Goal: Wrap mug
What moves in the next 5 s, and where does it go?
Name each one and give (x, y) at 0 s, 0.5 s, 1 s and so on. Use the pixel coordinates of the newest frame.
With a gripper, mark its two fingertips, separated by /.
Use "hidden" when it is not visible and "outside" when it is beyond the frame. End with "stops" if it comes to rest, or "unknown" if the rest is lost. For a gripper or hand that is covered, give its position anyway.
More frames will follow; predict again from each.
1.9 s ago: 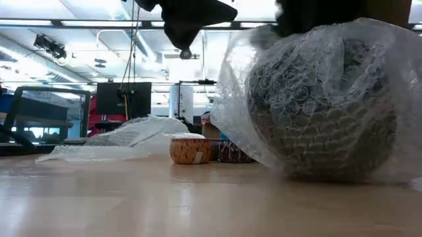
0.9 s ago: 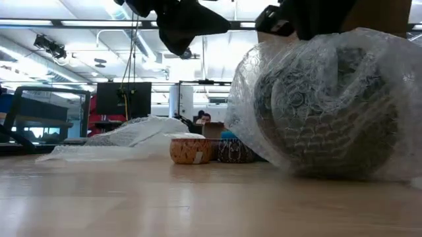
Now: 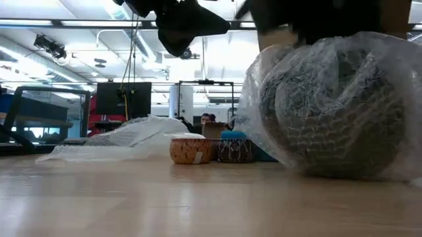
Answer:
right gripper: (307, 53)/(318, 50) (314, 54)/(322, 53) (317, 58)/(328, 56) (314, 58)/(327, 56) (314, 59)/(325, 57) (314, 53)/(326, 51) (320, 44)/(329, 44) (315, 50)/(324, 49) (319, 54)/(330, 53) (315, 55)/(327, 53) (306, 36)/(313, 37)

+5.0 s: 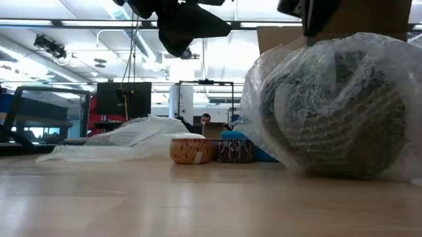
bubble-wrapped dark mug: (333, 107) (333, 107) (333, 107) (328, 73) (324, 38) (320, 10) hidden (274, 2) hidden hidden hidden
cardboard box: (335, 83) (335, 83) (335, 83) (335, 83) (335, 83) (335, 83) (335, 83) (335, 83) (332, 82) (328, 81) (324, 79)
left gripper: (178, 56)/(231, 29) (178, 56)/(231, 28) (178, 55)/(231, 28) (168, 69)/(197, 50) (158, 84)/(162, 72) (148, 101)/(136, 96) (128, 103)/(128, 100) (133, 78)/(168, 68) (156, 71)/(201, 58) (179, 79)/(206, 68) (202, 87)/(211, 78)
right gripper: (306, 36)/(313, 36) (350, 32)/(356, 30) (313, 51)/(399, 93) (295, 33)/(382, 62) (278, 15)/(366, 31) (264, 0)/(353, 7) outside outside outside outside (258, 28)/(277, 30)

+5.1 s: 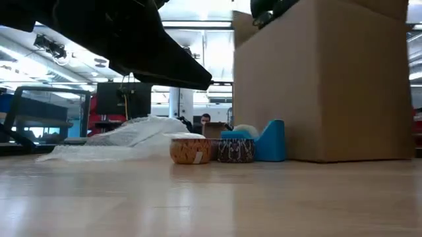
cardboard box: (323, 79) (324, 72) (325, 66) (322, 62) (302, 70) (290, 74) (293, 74) (297, 76) (301, 78) (303, 79) (305, 78)
blue tape dispenser: (256, 142) (254, 142) (252, 142) (250, 142) (246, 142) (246, 142) (245, 141) (237, 141) (230, 141) stops
orange patterned tin: (191, 151) (188, 151) (185, 151) (180, 151) (169, 151) (166, 151) (165, 151) (160, 151) (154, 151) stops
dark patterned tin: (236, 151) (233, 151) (229, 151) (224, 151) (214, 151) (213, 151) (212, 151) (204, 152) (197, 152) stops
right gripper: (258, 28)/(277, 30) (262, 21)/(278, 23) (266, 14)/(279, 17) (265, 8)/(277, 12) (251, 9)/(262, 13) (247, 5)/(257, 10) outside outside outside outside outside

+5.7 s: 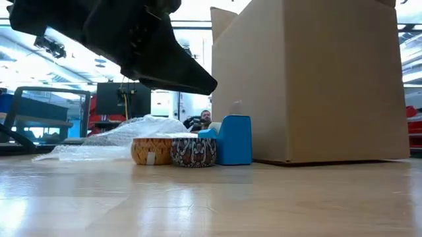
cardboard box: (309, 78) (309, 78) (307, 78) (302, 79) (298, 80) stops
left gripper: (210, 93)/(217, 84) (206, 104)/(213, 96) (200, 114)/(207, 107) (190, 123)/(196, 114) (180, 132)/(185, 122) (160, 139)/(167, 128) (134, 84)/(140, 76) outside outside (51, 32)/(57, 28) (67, 40)/(76, 35)
right gripper: outside outside (327, 124)/(341, 122) (289, 126)/(302, 126) (251, 129)/(264, 130) (241, 118)/(249, 117) (234, 77)/(238, 78) (221, 71)/(225, 76) (215, 65)/(221, 73) (212, 53)/(219, 65) (225, 43)/(232, 56)

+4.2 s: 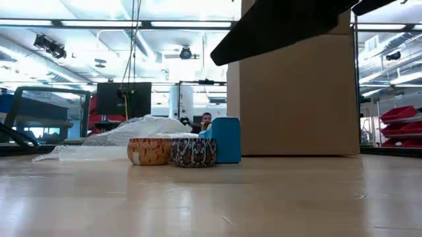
left gripper: outside (51, 32)/(57, 28) (68, 36)/(77, 31) (50, 8)/(56, 5) outside outside outside outside outside outside (160, 93)/(173, 80)
right gripper: (211, 56)/(218, 65) (213, 51)/(220, 65) (229, 45)/(236, 57) (229, 63)/(234, 73) (232, 69)/(238, 80) (233, 70)/(240, 81) (235, 70)/(242, 81) (236, 70)/(243, 81) (239, 68)/(245, 79) (246, 59)/(251, 72) (252, 51)/(258, 64)

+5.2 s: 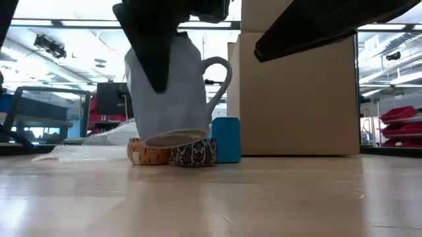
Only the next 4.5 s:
white faceted mug: (172, 91) (158, 112) (155, 118) stops
left gripper: (160, 93)/(173, 80) (136, 84)/(156, 82) (114, 72)/(140, 72) (106, 50)/(116, 47) (85, 77)/(91, 73) (55, 138)/(65, 133) (66, 131)/(75, 127) (104, 81)/(109, 76) (141, 17)/(144, 14) (104, 72)/(108, 68)
right gripper: (255, 48)/(260, 61) (256, 48)/(261, 61) (256, 48)/(261, 61) (257, 48)/(263, 61) (261, 47)/(266, 61) (265, 45)/(271, 61) (267, 46)/(273, 62) (268, 49)/(273, 64) stops

